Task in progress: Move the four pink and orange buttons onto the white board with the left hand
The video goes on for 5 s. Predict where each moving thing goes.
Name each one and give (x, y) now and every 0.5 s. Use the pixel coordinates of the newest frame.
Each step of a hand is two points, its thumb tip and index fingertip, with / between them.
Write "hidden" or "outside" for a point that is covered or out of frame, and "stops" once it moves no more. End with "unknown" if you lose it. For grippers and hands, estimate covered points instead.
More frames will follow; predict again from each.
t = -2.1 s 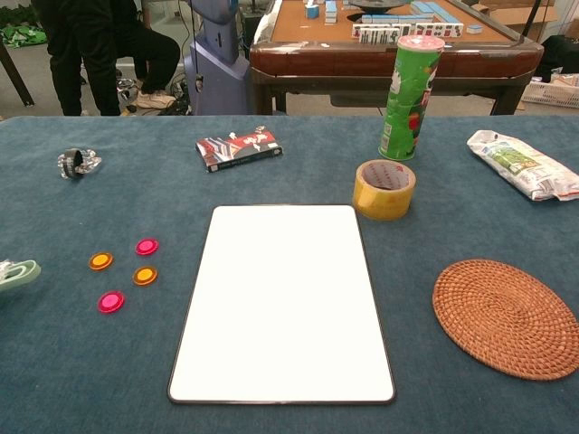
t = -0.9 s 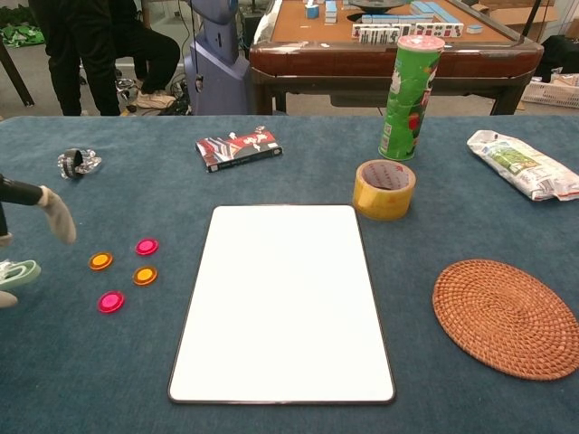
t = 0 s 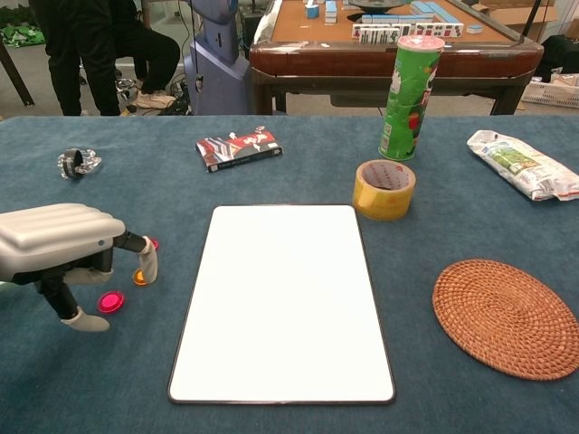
pink round button: (110, 302) (110, 302) (110, 302) (110, 302) (110, 302) (110, 302) (114, 300) (137, 291) (193, 302) (211, 321) (211, 321)
left robot hand: (107, 325)/(150, 280) (98, 318)/(132, 279) (94, 318)/(126, 282) (99, 313)/(126, 285) (96, 315)/(119, 289) (99, 315)/(121, 291) (105, 313)/(124, 290) (129, 305)/(147, 282) (184, 314)/(206, 289) (186, 313)/(219, 282) (165, 285)/(197, 249)

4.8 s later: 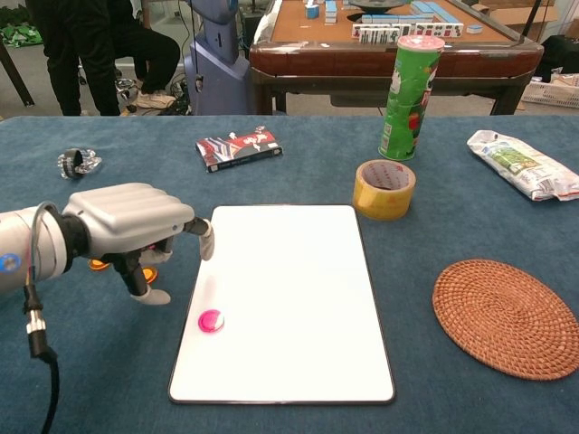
pink round button: (147, 246) (147, 246) (147, 246) (147, 246) (147, 246) (147, 246) (147, 246) (147, 245) (159, 245) (198, 252) (219, 276)
left robot hand: (168, 298)/(205, 259) (159, 259)/(181, 231) (158, 257)/(175, 232) (147, 256)/(163, 232) (139, 256)/(155, 233) (137, 256)/(151, 234) (137, 256)/(149, 235) (136, 254)/(148, 235) (148, 253)/(162, 236) (188, 261)/(203, 241) (206, 284)/(222, 264)

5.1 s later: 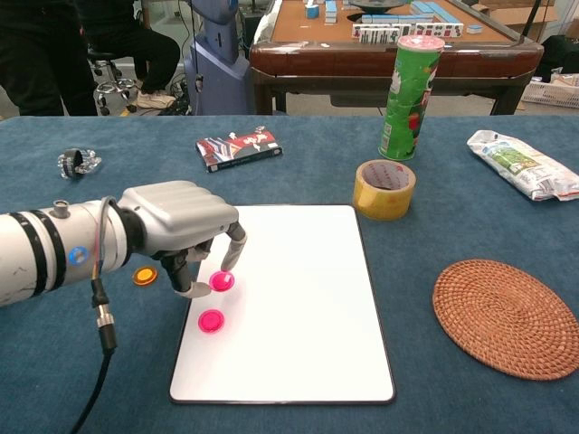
pink round button: (222, 281) (216, 296) stops
orange round button: (145, 275) (145, 275) (145, 275) (145, 275) (145, 275) (145, 275) (145, 275) (159, 267) (204, 259) (265, 250) (285, 246)
left robot hand: (209, 289)/(225, 269) (203, 292)/(226, 270) (174, 274)/(203, 246) (137, 277)/(165, 251) (136, 285)/(160, 262) (134, 288)/(155, 266) (137, 287)/(155, 267) (152, 278)/(169, 259) (197, 270)/(215, 251) (259, 262)/(275, 242) (268, 246)/(287, 224)

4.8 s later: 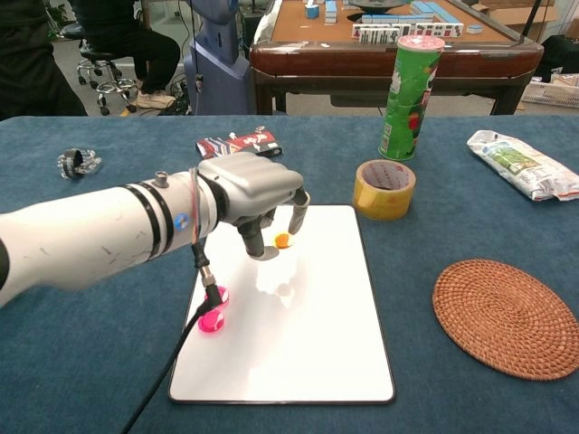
orange round button: (283, 241) (287, 252) (289, 259) stops
left robot hand: (277, 251)/(292, 232) (258, 239)/(280, 215) (208, 232)/(234, 205) (124, 244)/(150, 220) (105, 266)/(130, 244) (97, 270)/(121, 249) (94, 270)/(115, 251) (91, 270)/(110, 251) (88, 273)/(108, 253) (92, 275)/(110, 254) (97, 275)/(113, 255)

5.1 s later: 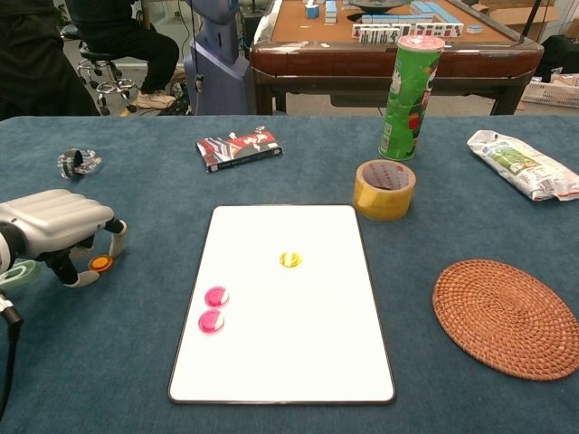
orange round button: (100, 263) (100, 259) (132, 239) (182, 231) (257, 243) (299, 261) (300, 269) (298, 279) (297, 285) stops
left robot hand: (98, 275)/(114, 255) (99, 269)/(113, 250) (130, 251)/(145, 232) (180, 242)/(194, 225) (254, 257)/(270, 237) (297, 277)/(312, 257) (298, 285)/(313, 266) (293, 285)/(316, 260) (282, 282)/(312, 251) (182, 247)/(218, 211) outside

